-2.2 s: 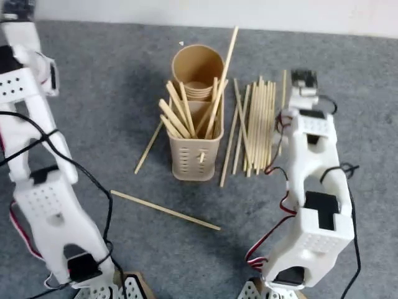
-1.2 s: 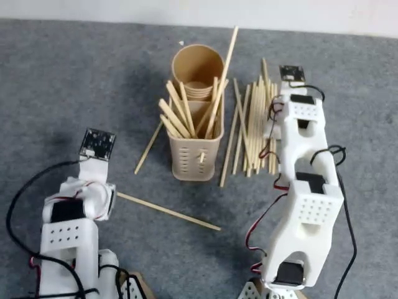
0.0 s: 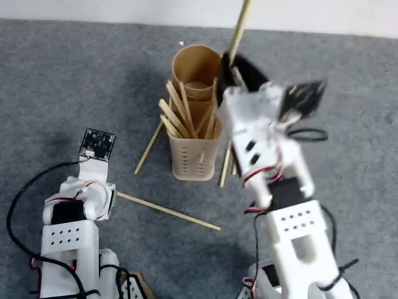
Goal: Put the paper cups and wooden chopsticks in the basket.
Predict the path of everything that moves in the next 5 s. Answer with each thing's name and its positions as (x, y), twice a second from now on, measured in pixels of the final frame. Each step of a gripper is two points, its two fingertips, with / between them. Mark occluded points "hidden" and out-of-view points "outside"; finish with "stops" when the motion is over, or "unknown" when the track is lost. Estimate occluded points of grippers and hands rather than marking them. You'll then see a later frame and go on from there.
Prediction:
wooden chopstick: (233, 53) (236, 92) (237, 122) (234, 142) (214, 172) (190, 213) stops
wooden chopstick: hidden (266, 124) (266, 124) (265, 124) (265, 124) (266, 124) (266, 124) (278, 109) (256, 71) (221, 59) (200, 78)
wooden chopstick: hidden (254, 126) (254, 126) (251, 127) (246, 128) stops
right gripper: (226, 54)/(236, 54) (218, 83)/(248, 78) (261, 105)/(285, 104) (272, 128)/(291, 128) (250, 145)/(268, 142) (254, 146)/(270, 144) (258, 140)/(270, 140) (273, 121)/(281, 121) (249, 80)/(260, 80) (213, 82)/(226, 79) (204, 94)/(225, 89)

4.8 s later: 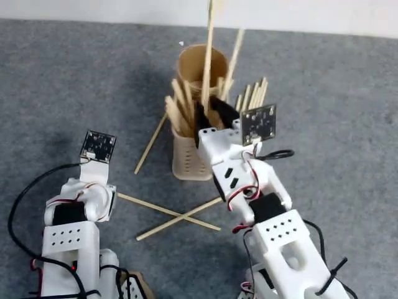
beige plastic basket: (198, 127) (192, 127) (195, 128) (193, 128) (187, 130) stops
stack of brown paper cups: (202, 72) (193, 72) (198, 73) (192, 75) (178, 80) stops
wooden chopstick: (190, 214) (190, 214) (190, 214) (190, 214) (190, 214) (190, 214) (189, 209) (203, 215) (220, 197) hidden (258, 51)
wooden chopstick: (165, 210) (165, 210) (165, 210) (165, 210) (165, 210) (165, 210) (165, 210) (182, 212) (206, 193) hidden (256, 76)
wooden chopstick: (207, 65) (189, 95) (178, 112) (180, 115) (183, 124) stops
left gripper: (90, 193)/(106, 196) (89, 191)/(105, 193) (95, 169)/(111, 176) (112, 157)/(126, 171) (129, 190)/(138, 210) (151, 199)/(152, 225) (162, 202)/(162, 223) (177, 209)/(177, 217) (203, 188)/(202, 194) (222, 153)/(222, 159) (221, 67)/(224, 72)
right gripper: (198, 102)/(212, 98) (233, 100)/(260, 96) (273, 139)/(299, 138) (273, 180)/(295, 180) (271, 187)/(292, 187) (271, 189)/(291, 189) (271, 190)/(291, 190) (271, 190)/(291, 190) (274, 190)/(295, 191) (295, 186)/(313, 191) (289, 190)/(307, 195)

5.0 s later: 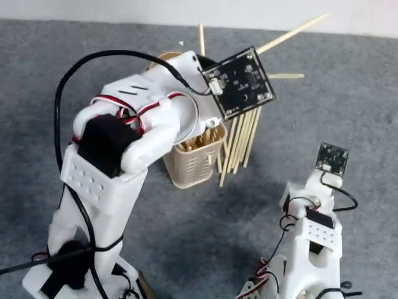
wooden chopstick: (258, 51) (202, 81) (210, 62) (231, 76) (219, 113) (207, 109) (202, 102) stops
wooden chopstick: (256, 124) (256, 124) (256, 124) (256, 124) (256, 124) (256, 124) (256, 124) (260, 122) (270, 118) (273, 69) (245, 39)
left gripper: (221, 67)/(224, 72) (198, 80)/(203, 83) (206, 64)/(213, 67) (221, 70)/(231, 75) (216, 66)/(226, 78) (99, 77)/(121, 95) (70, 155)/(89, 155) (75, 176)/(93, 177) stops
right gripper: (289, 190)/(307, 195) (289, 190)/(307, 195) (291, 186)/(310, 191) (290, 184)/(309, 189) (290, 184)/(309, 189) (289, 166)/(307, 169) (275, 130)/(294, 130) (261, 116)/(277, 116) (269, 113)/(278, 114) (270, 68)/(277, 68) (240, 36)/(250, 36)

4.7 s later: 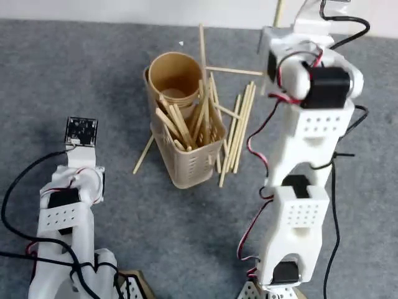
beige plastic basket: (185, 130) (185, 130) (185, 130) (185, 129) (185, 130) (185, 131) (185, 133) (179, 130) (174, 127) (169, 125) (169, 124)
stack of brown paper cups: (175, 81) (175, 81) (175, 81) (177, 80) (178, 80) (179, 83) (180, 86) (173, 81) (167, 77) (163, 73) (160, 73)
wooden chopstick: (184, 125) (184, 125) (184, 125) (183, 123) (181, 123) (178, 125) (176, 129) (170, 121) hidden hidden hidden
wooden chopstick: (272, 37) (227, 40) (204, 53) (200, 68) (194, 81) (181, 92) (176, 107) (174, 115) (154, 144) (123, 186) (123, 186)
left gripper: (76, 177)/(95, 178) (76, 177)/(95, 178) (77, 177)/(96, 179) (77, 178)/(96, 179) (77, 178)/(96, 179) (77, 178)/(96, 179) (77, 178)/(96, 179) (77, 178)/(96, 179) (89, 164)/(107, 166) (109, 140)/(126, 145) (69, 115)/(87, 116)
right gripper: (269, 39)/(276, 39) (220, 35)/(232, 35) (197, 55)/(209, 54) (195, 78)/(223, 69) (195, 98)/(231, 85) (194, 116)/(222, 106) (193, 131)/(215, 123) (182, 121)/(207, 113) (169, 114)/(194, 106) (154, 110)/(177, 103) (210, 93)/(233, 89)

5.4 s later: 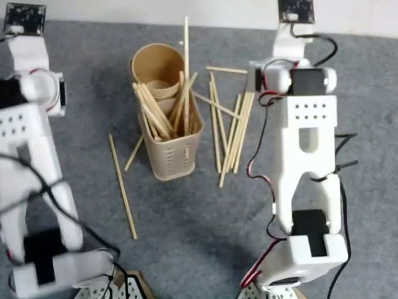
wooden chopstick: (202, 98) (202, 98) (202, 97) (203, 95) (203, 93) (203, 93) (211, 75) (208, 69) (204, 62) stops
wooden chopstick: (246, 128) (246, 128) (246, 128) (244, 130) (243, 132) (242, 135) (264, 72) (219, 75) (173, 78) (154, 116) (154, 116)
left gripper: (36, 95)/(56, 93) (59, 160)/(78, 159) (68, 182)/(87, 182) (68, 183)/(87, 183) (68, 183)/(87, 183) (68, 183)/(87, 183) (69, 184)/(88, 184) stops
right gripper: (255, 78)/(278, 78) (232, 119)/(254, 116) (225, 139)/(245, 134) (230, 139)/(246, 136) (236, 138)/(248, 136) (239, 136)/(246, 136) (259, 89)/(266, 89) (214, 101)/(225, 98) (169, 113)/(183, 108) (202, 111)/(228, 102) (231, 133)/(250, 130)

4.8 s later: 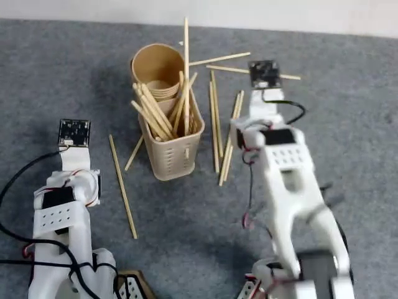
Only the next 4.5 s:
beige plastic basket: (169, 123) (169, 123) (169, 123) (169, 123) (169, 123) (169, 123) (169, 123) (169, 123) (157, 128) (139, 136)
stack of brown paper cups: (158, 73) (158, 73) (158, 73) (158, 73) (158, 73) (158, 73) (158, 73) (158, 73) (151, 77) (141, 83)
wooden chopstick: (158, 111) (158, 111) (158, 111) (158, 111) (158, 111) (158, 111) (158, 111) (158, 111) (145, 114) (126, 120)
wooden chopstick: (154, 116) (154, 116) (154, 116) (154, 116) (154, 116) (154, 116) (154, 116) (154, 116) (141, 121) (121, 127)
wooden chopstick: (229, 140) (229, 140) (242, 122) (222, 55) (157, 80) (158, 154) (158, 228) (157, 248) stops
wooden chopstick: (234, 135) (234, 135) (243, 118) (224, 54) (163, 77) (186, 121) (209, 165) (213, 174) (213, 174) hidden
left gripper: (72, 183)/(91, 184) (72, 183)/(91, 184) (72, 183)/(91, 184) (72, 183)/(91, 184) (73, 184)/(91, 184) (73, 184)/(91, 184) (73, 184)/(91, 184) (72, 180)/(91, 181) (73, 161)/(92, 163) (77, 142)/(96, 145)
right gripper: (236, 129)/(256, 126) (224, 138)/(242, 135) (238, 118)/(245, 118) (216, 59)/(229, 59) (164, 94)/(177, 92) (198, 114)/(216, 111) (233, 134)/(254, 130) (226, 154)/(247, 147) (199, 132)/(222, 126) (169, 136)/(188, 126)

